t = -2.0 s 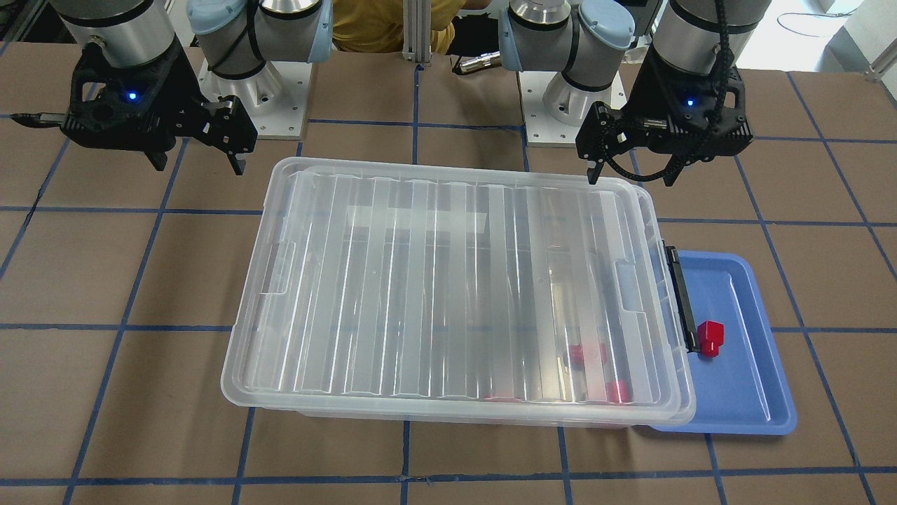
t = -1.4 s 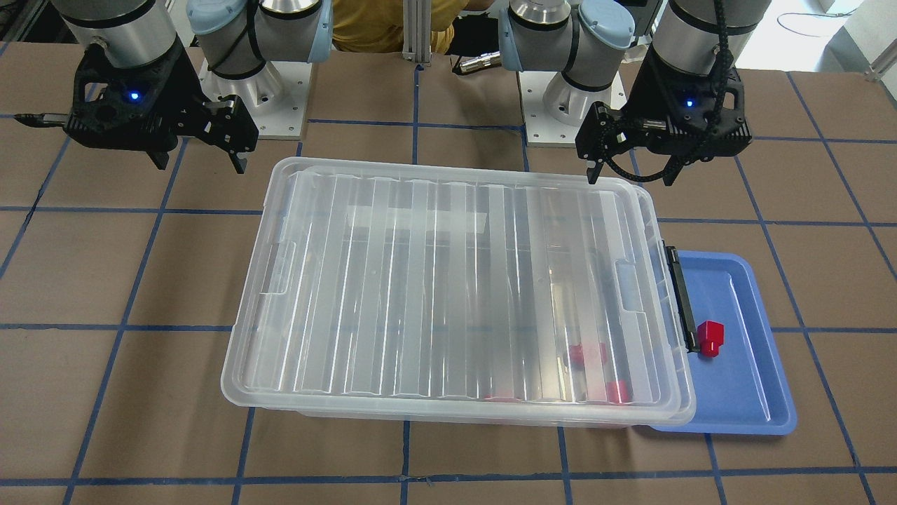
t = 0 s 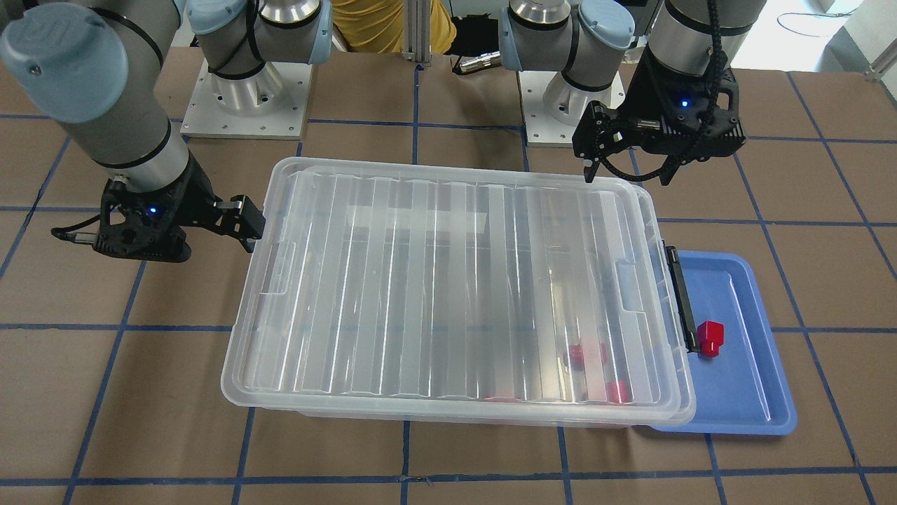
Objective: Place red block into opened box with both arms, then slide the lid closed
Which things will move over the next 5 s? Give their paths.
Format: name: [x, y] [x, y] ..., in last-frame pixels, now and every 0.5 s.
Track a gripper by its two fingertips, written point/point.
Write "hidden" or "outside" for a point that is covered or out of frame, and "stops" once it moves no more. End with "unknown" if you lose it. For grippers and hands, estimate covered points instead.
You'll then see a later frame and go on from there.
clear plastic lid: [457, 288] [457, 288] [457, 288] [457, 288] [446, 287] [428, 286] [407, 286] [383, 285] [361, 284] [341, 284] [331, 283]
robot's right gripper: [248, 243]/[184, 239] [263, 258]/[203, 255] [266, 264]/[207, 261] [266, 269]/[207, 266] [256, 275]/[197, 270] [239, 278]/[181, 272] [208, 282]/[150, 273] [187, 282]/[129, 273] [165, 281]/[106, 273] [143, 280]/[84, 272] [132, 279]/[73, 272]

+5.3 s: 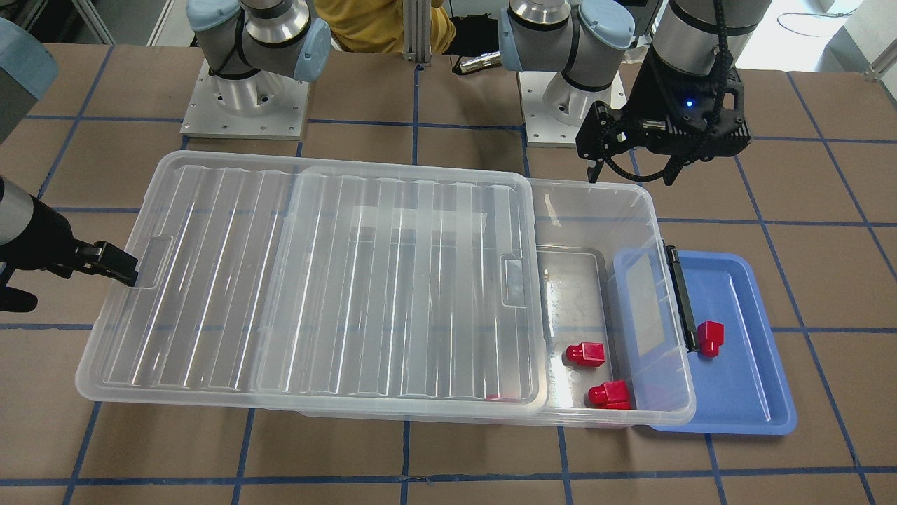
red block: [711, 338] [711, 338] [711, 338] [711, 338] [711, 338] [711, 338] [715, 340] [719, 342] [738, 321] [727, 298] [651, 283]
robot's left gripper: [661, 181]/[593, 179] [666, 179]/[597, 177] [724, 196]/[658, 189] [794, 241]/[734, 224] [788, 306]/[737, 286] [762, 331]/[715, 311] [738, 341]/[697, 321] [721, 339]/[702, 332] [754, 325]/[736, 318] [734, 287]/[712, 283] [654, 267]/[631, 264]
robot's right gripper: [130, 279]/[71, 271] [129, 277]/[70, 269] [114, 242]/[48, 235] [130, 205]/[60, 197] [189, 200]/[118, 193] [201, 194]/[131, 189] [211, 190]/[140, 185] stops

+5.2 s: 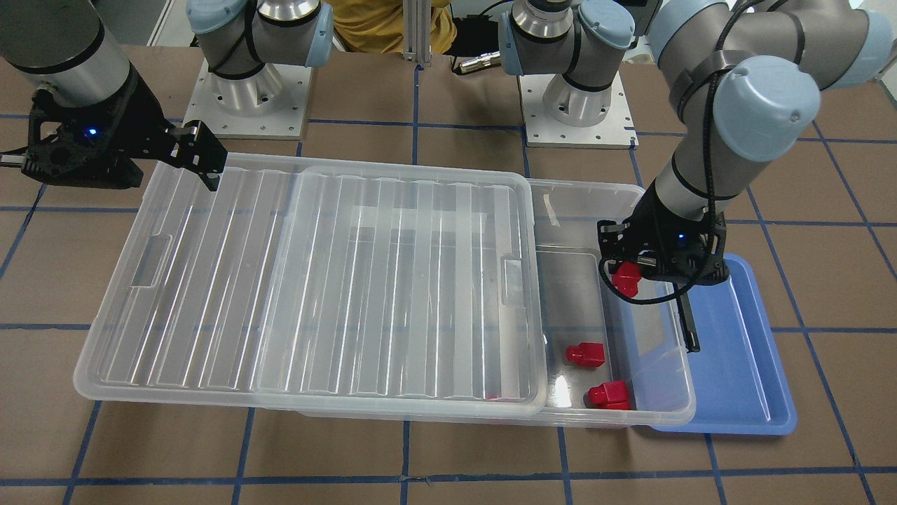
red block: [626, 278] [609, 284] [591, 291] [573, 297] [569, 298] stops
robot's left gripper: [635, 271]/[613, 268] [604, 284]/[584, 282] [585, 289]/[566, 287] [579, 291]/[561, 289] [580, 290]/[562, 289] [587, 292]/[555, 289] [607, 292]/[562, 290] [657, 246]/[595, 244] [687, 191]/[616, 188] [663, 184]/[592, 179] [673, 182]/[603, 179]
robot's right gripper: [212, 185]/[142, 181] [214, 186]/[144, 182] [212, 186]/[142, 182] [212, 187]/[141, 183] [212, 188]/[142, 184] [214, 188]/[144, 184] [214, 188]/[144, 184] [214, 188]/[144, 184] [198, 189]/[126, 182] [127, 219]/[53, 207] [103, 255]/[33, 245]

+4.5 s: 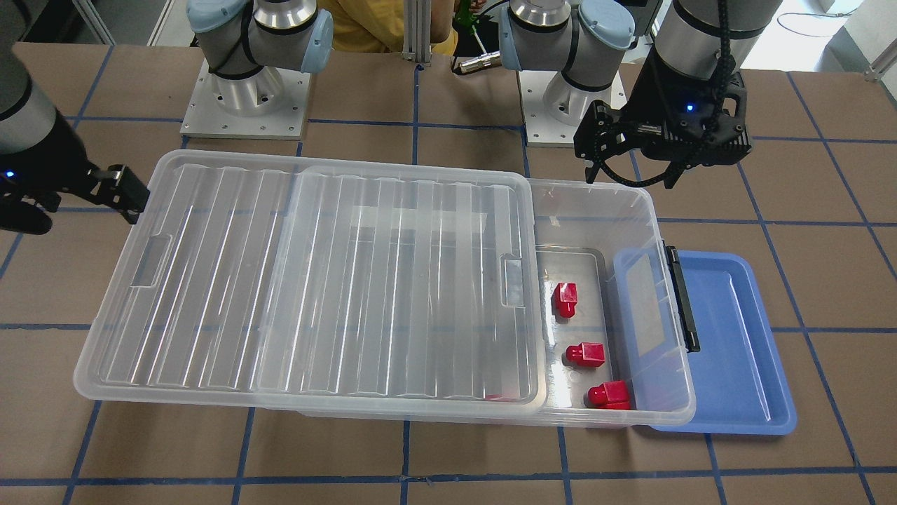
clear plastic lid: [327, 282] [327, 282] [327, 282] [334, 282] [350, 283] [385, 284] [423, 285] [452, 286] stops
robot's right gripper: [134, 215]/[59, 203] [103, 254]/[33, 244] [101, 256]/[34, 248] [116, 251]/[52, 244] [141, 257]/[80, 250] [183, 262]/[124, 254] [225, 263]/[167, 254] [248, 260]/[190, 253] [251, 259]/[192, 253] [250, 259]/[191, 252] [236, 256]/[173, 249]

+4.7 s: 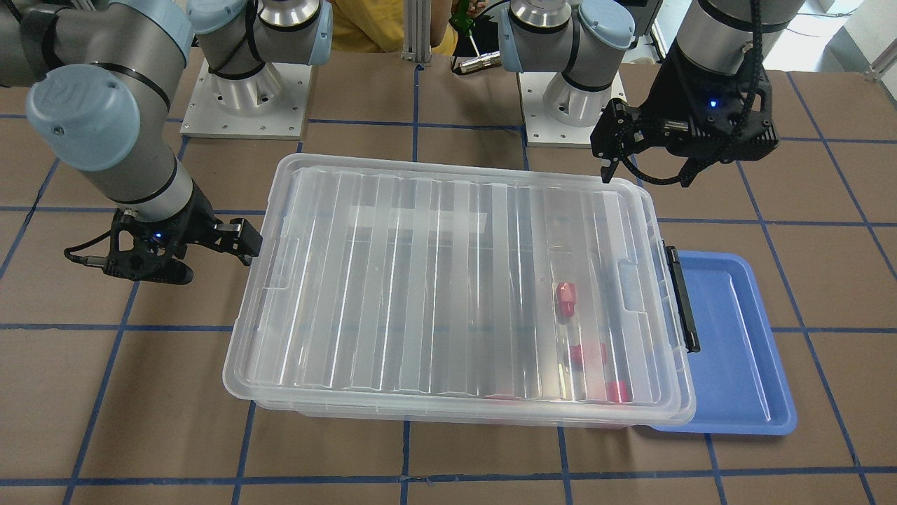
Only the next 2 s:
robot's right gripper: [245, 258]/[185, 252] [228, 249]/[162, 242] [232, 212]/[166, 202] [231, 187]/[164, 177] [231, 181]/[165, 171]

